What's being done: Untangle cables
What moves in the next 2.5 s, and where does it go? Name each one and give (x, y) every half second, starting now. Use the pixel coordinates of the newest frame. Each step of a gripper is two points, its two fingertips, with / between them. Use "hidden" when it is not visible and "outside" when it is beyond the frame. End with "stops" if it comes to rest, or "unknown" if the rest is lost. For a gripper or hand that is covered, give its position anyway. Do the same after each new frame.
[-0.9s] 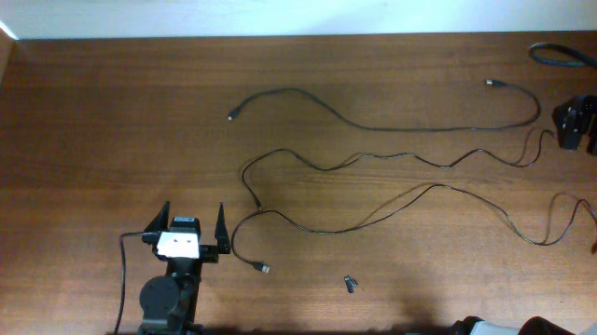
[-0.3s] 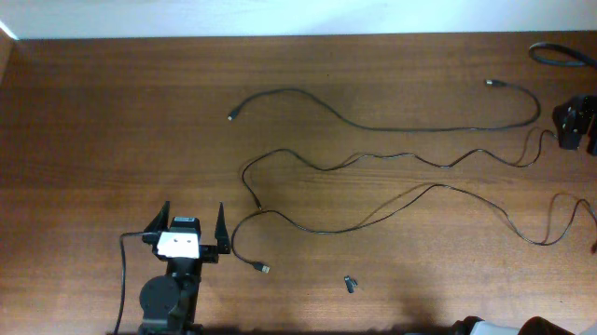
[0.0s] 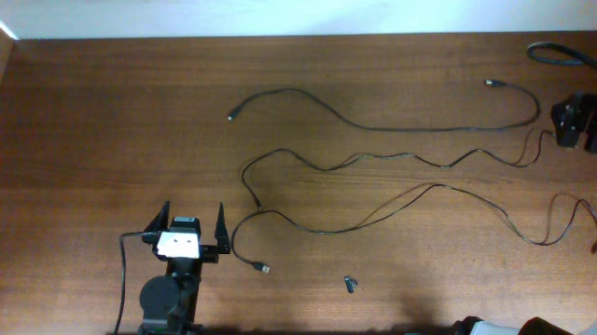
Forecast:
robot's right gripper: (554, 109)/outside (464, 131)/(517, 121) (427, 199)/(475, 185) (426, 210)/(477, 195) (434, 202)/(485, 201) (435, 202)/(485, 201)

